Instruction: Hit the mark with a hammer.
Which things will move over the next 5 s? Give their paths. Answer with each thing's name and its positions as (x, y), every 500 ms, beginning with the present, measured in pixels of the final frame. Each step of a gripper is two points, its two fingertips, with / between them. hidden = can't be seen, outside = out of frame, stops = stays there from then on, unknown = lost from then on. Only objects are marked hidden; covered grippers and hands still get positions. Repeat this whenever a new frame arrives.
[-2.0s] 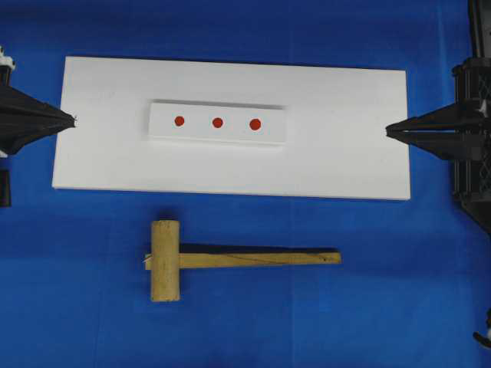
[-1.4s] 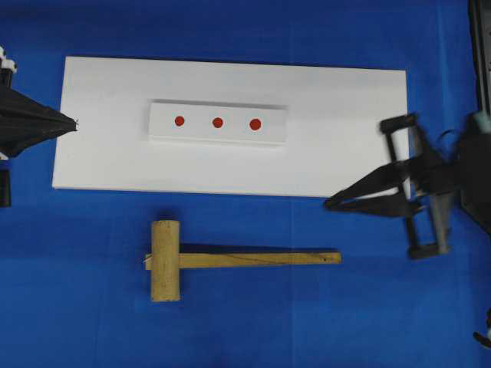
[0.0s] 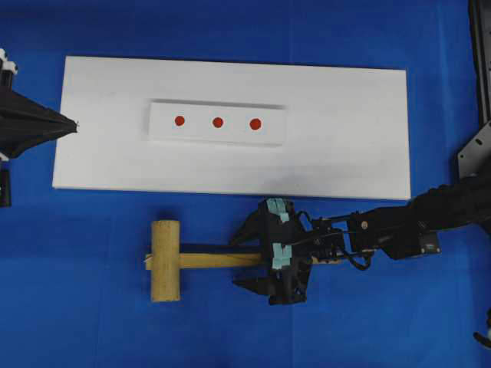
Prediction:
wooden mallet: (243, 261) (243, 262) (243, 258) (243, 251) (233, 163) (234, 137) (225, 125) (220, 117) stops
left gripper: (77, 123)/(77, 131) (77, 124)/(77, 132) (76, 124)/(76, 131) (74, 123)/(74, 130) (74, 124)/(74, 132) (74, 125)/(74, 133) (74, 125)/(74, 133) (74, 125)/(74, 133) (79, 124)/(79, 135) (91, 104)/(94, 139) (111, 89)/(117, 141)
right gripper: (229, 244)/(232, 282) (229, 249)/(229, 273) (229, 246)/(230, 264) (229, 237)/(232, 256) (220, 157)/(220, 173) (221, 131)/(221, 149) (209, 108)/(215, 129) (204, 98)/(212, 119) stops

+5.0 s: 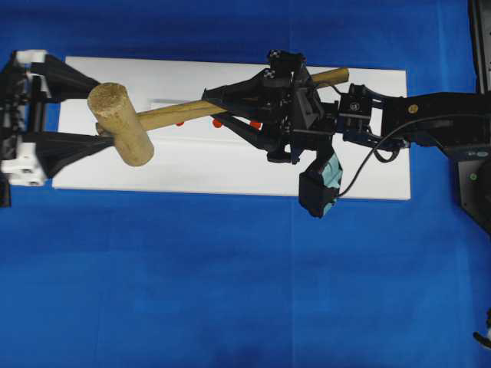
wooden mallet: (219, 114) (219, 115) (219, 116) (218, 119) (217, 122) (217, 124) (217, 126) (218, 126) (226, 127) (249, 129) (250, 96)
left gripper: (107, 89)/(114, 141) (155, 97)/(156, 141) (157, 104)/(157, 135) (157, 107)/(156, 139) (156, 110)/(155, 144) (156, 114)/(155, 148) (155, 116)/(154, 152) (153, 108)/(152, 155) (133, 103)/(131, 156) (77, 102)/(74, 156) (73, 104)/(69, 157)
right gripper: (203, 96)/(212, 116) (202, 97)/(212, 117) (203, 98)/(213, 119) (208, 96)/(217, 128) (214, 95)/(222, 137) (220, 105)/(224, 136) (226, 116)/(225, 132) (227, 116)/(225, 130) (235, 116)/(233, 131) (257, 119)/(254, 134) (259, 92)/(255, 107)

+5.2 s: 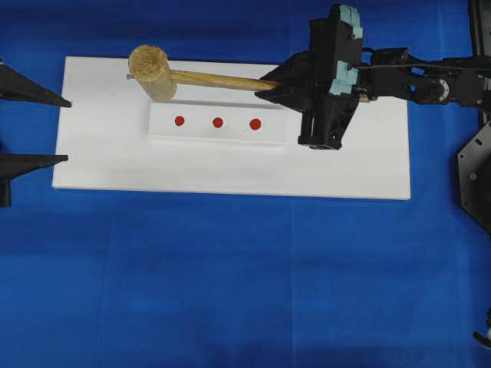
wooden mallet: (250, 80) (258, 107) (264, 97) (279, 95) (299, 99) (320, 103) (333, 108) (332, 119) (332, 113) (316, 111) (277, 123)
right gripper: (259, 79)/(255, 94) (266, 105)/(262, 118) (273, 98)/(268, 112) (287, 97)/(282, 111) (307, 100)/(301, 115) (326, 104)/(320, 118) (338, 110)/(332, 124) (338, 121)/(332, 134) (338, 116)/(332, 130) (321, 112)/(316, 127) (283, 121)/(279, 135)

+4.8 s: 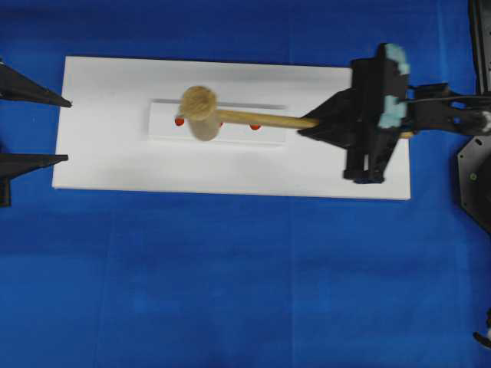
wooden mallet: (296, 117) (243, 133) (239, 133) (239, 133) (238, 133) (235, 134) (234, 136) (238, 145) (239, 151) stops
left gripper: (72, 104)/(68, 158) (73, 104)/(69, 158) (100, 108)/(97, 160) (151, 111)/(150, 162) (174, 113)/(173, 159) (174, 117)/(173, 155) (175, 120)/(175, 150) (179, 120)/(181, 141) (182, 128)/(183, 137) stops
right gripper: (302, 117)/(297, 132) (251, 127)/(248, 142) (248, 127)/(245, 142) (248, 127)/(245, 142) (247, 124)/(244, 144) (243, 117)/(242, 150) (241, 111)/(240, 155) (240, 111)/(241, 154) (239, 112)/(241, 155) (238, 110)/(241, 154) (239, 133)/(242, 152)

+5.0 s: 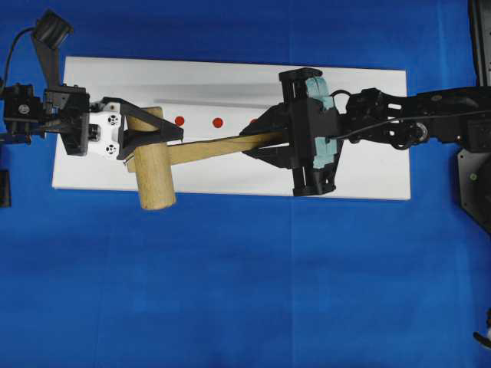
wooden mallet: (239, 152) (239, 150) (258, 148) (273, 143) (264, 188) (249, 238) (246, 245) (243, 252) stops
left gripper: (183, 130)/(183, 136) (176, 124)/(183, 135) (148, 121)/(154, 134) (122, 118)/(127, 136) (124, 100)/(127, 143) (122, 94)/(124, 143) (121, 92)/(124, 140) (121, 90)/(124, 137) stops
right gripper: (239, 133)/(242, 152) (239, 133)/(242, 150) (259, 133)/(261, 151) (275, 130)/(275, 149) (265, 177)/(265, 194) (252, 225)/(252, 243) (249, 233)/(248, 251) (247, 241)/(245, 259) (245, 245)/(244, 262) (245, 242)/(244, 266) (242, 235)/(244, 274)

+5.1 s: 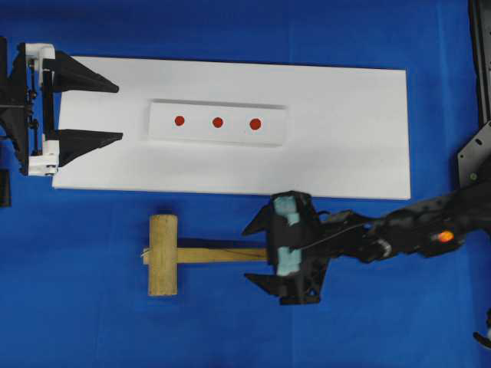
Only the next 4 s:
left gripper: (119, 89)/(123, 136) (118, 90)/(122, 136) (110, 88)/(112, 136) (71, 89)/(72, 141) (49, 104)/(48, 154) stops
right gripper: (242, 234)/(244, 275) (264, 156)/(266, 201) (311, 120)/(308, 169) (372, 115)/(370, 163) (391, 116)/(387, 159) stops

